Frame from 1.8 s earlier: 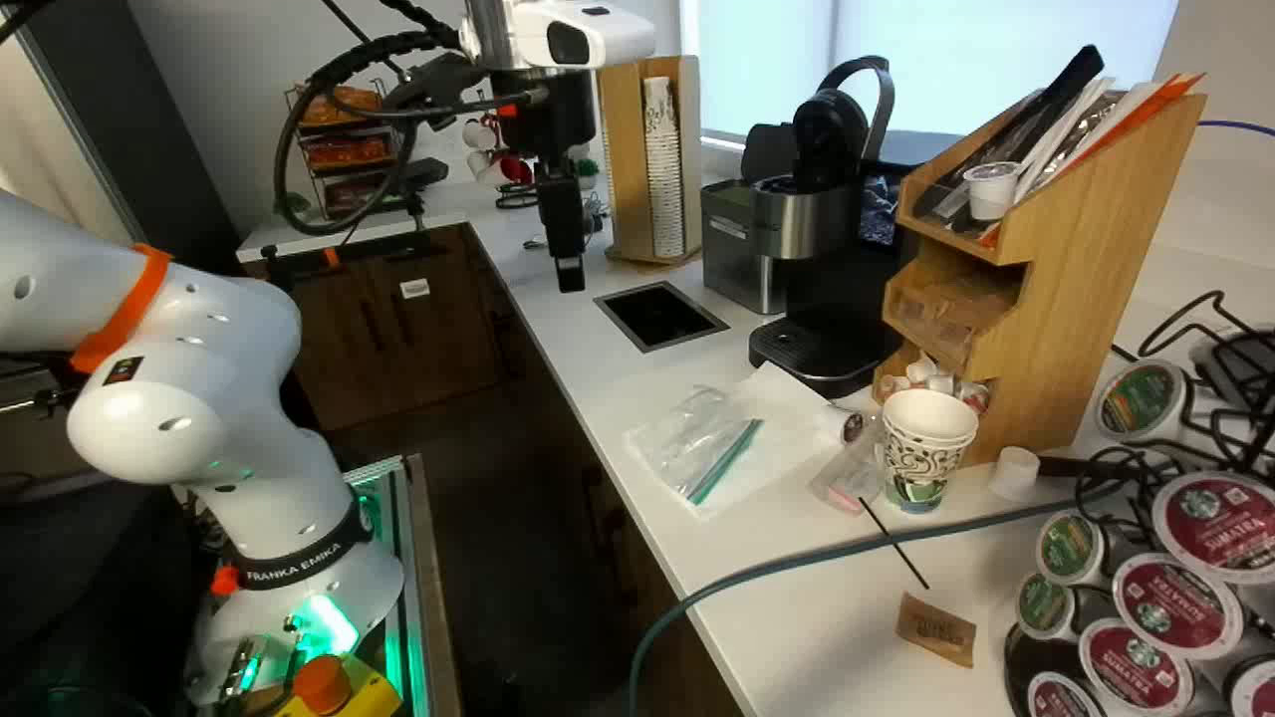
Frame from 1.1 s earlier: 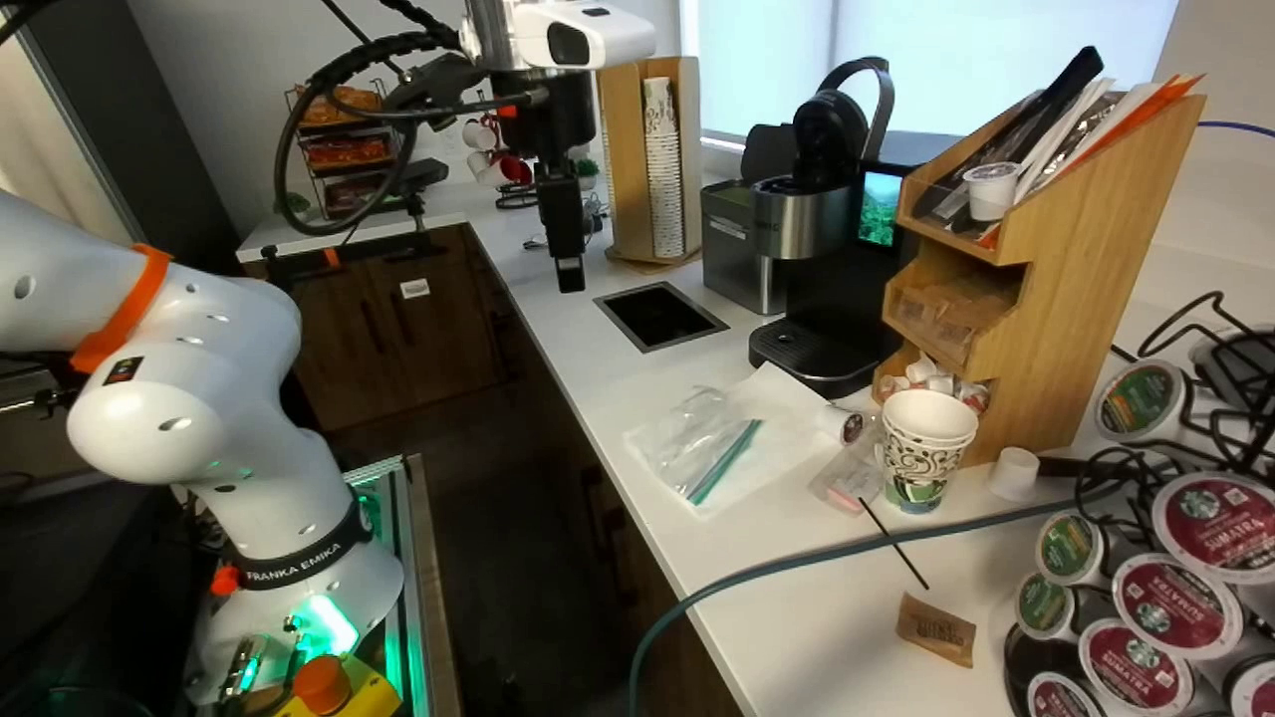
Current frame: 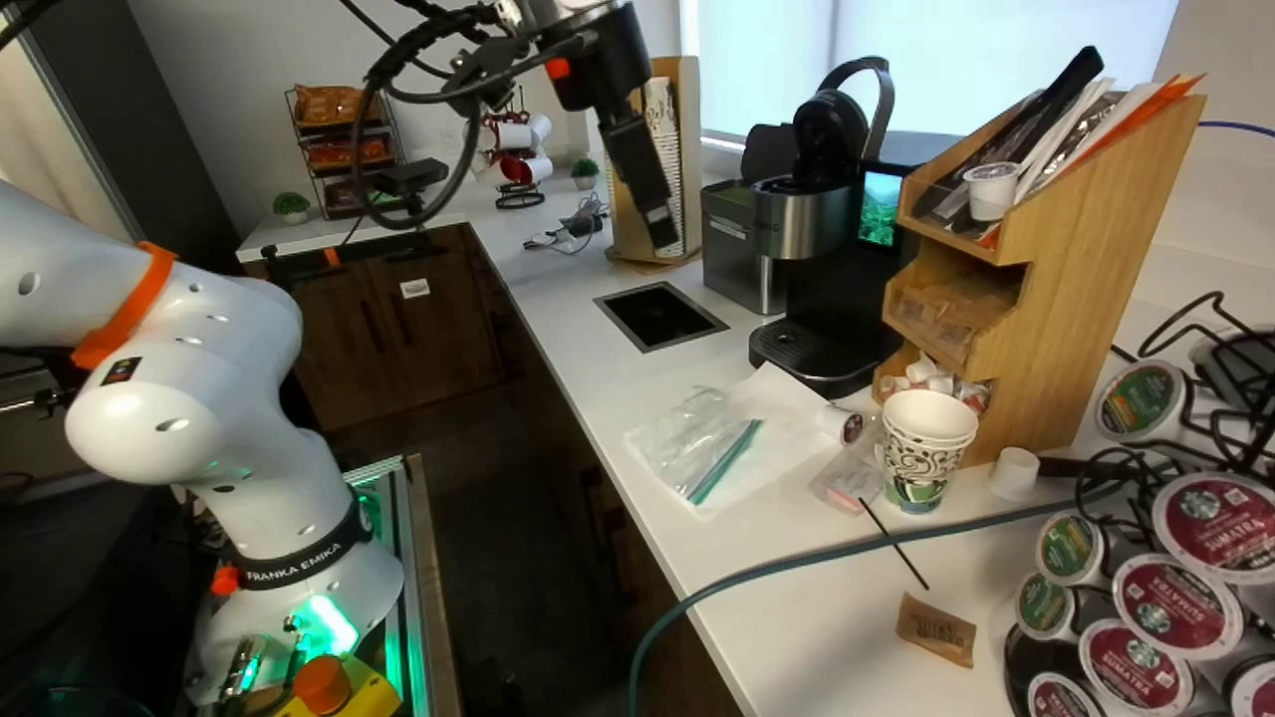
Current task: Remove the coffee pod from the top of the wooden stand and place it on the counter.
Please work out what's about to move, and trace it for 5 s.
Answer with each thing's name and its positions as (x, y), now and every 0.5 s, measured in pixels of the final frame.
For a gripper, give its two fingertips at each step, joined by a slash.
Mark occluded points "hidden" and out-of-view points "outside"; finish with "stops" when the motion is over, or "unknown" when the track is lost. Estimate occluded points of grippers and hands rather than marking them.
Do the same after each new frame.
gripper: (665, 247)/(647, 215) (864, 171)/(818, 152) (1036, 122)/(965, 117) (1056, 115)/(981, 112) (1015, 102)/(943, 97) (1021, 100)/(948, 96) (1021, 103)/(949, 98) (1018, 129)/(948, 118) (1028, 160)/(954, 145) (1029, 174)/(961, 159) (1029, 179)/(989, 170)

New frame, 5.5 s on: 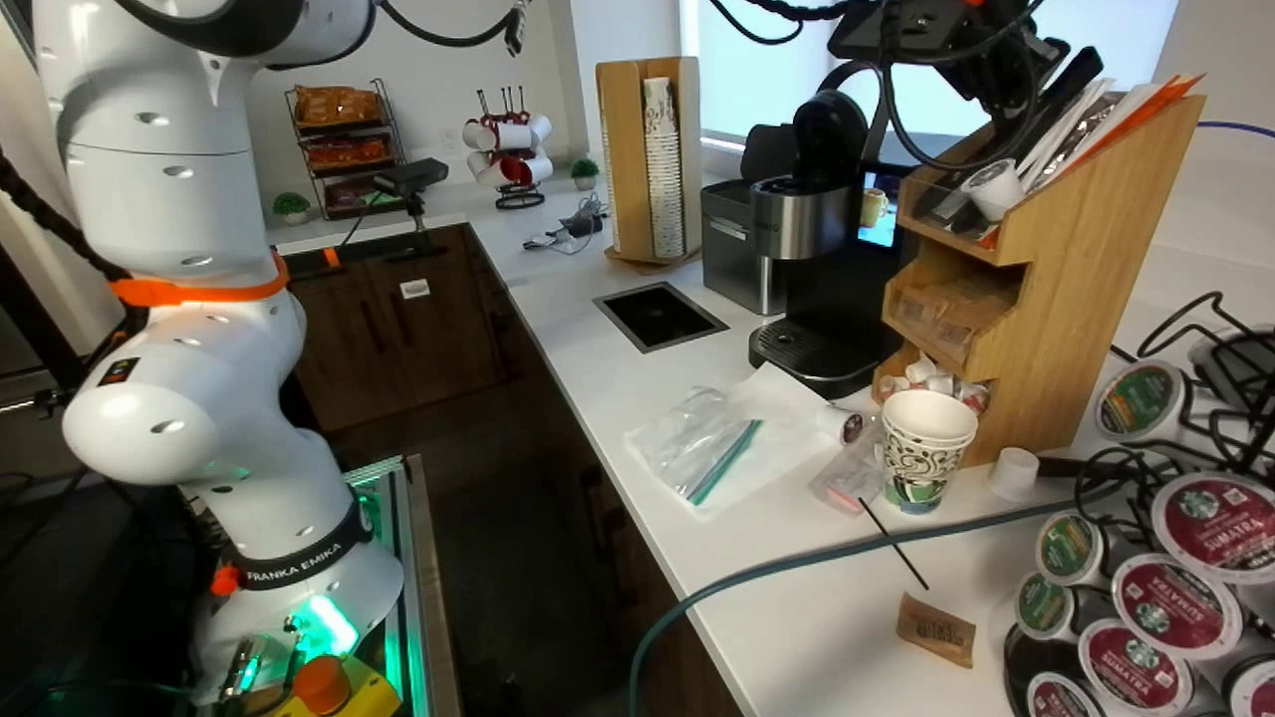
white coffee pod: (994, 189) (994, 189) (994, 189) (994, 189) (994, 189) (997, 186) (1006, 163) (887, 165) (775, 179) (772, 215) (770, 246)
gripper: (1015, 134)/(1014, 134) (1008, 149)/(987, 145) (1030, 152)/(966, 146) (1023, 161)/(955, 162) (1026, 174)/(960, 179) (1027, 177)/(978, 182) (1032, 150)/(992, 157) (969, 91)/(936, 92) (796, 172)/(781, 162) (798, 177)/(783, 168) (785, 270)/(774, 254)

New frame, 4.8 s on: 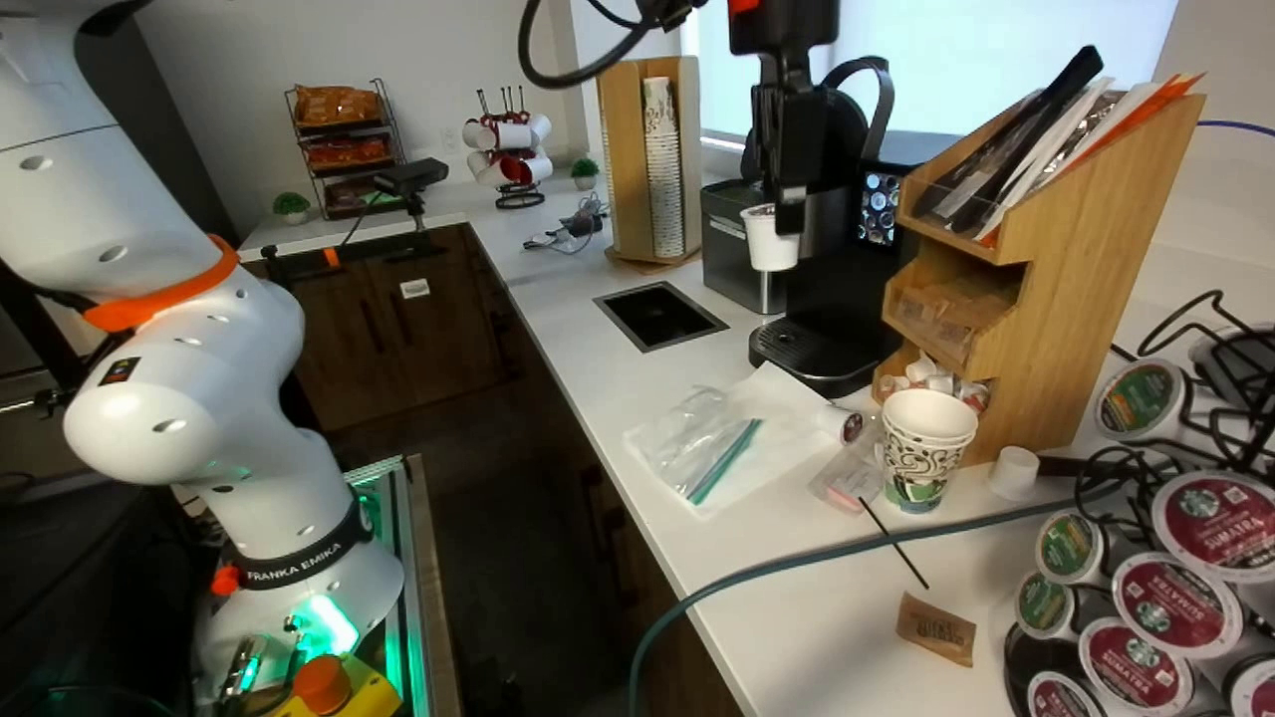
white coffee pod: (771, 237) (769, 259) (762, 318) (763, 328) (759, 380) (766, 412) (773, 428) (762, 466) (783, 470) (778, 480) (773, 490)
gripper: (791, 236)/(778, 222) (789, 260)/(776, 244) (779, 324)/(769, 304) (779, 332)/(769, 311) (773, 388)/(766, 365) (776, 415)/(770, 394) (782, 439)/(780, 412) (768, 478)/(770, 449) (789, 483)/(791, 453) (779, 487)/(784, 457) (777, 491)/(785, 439)

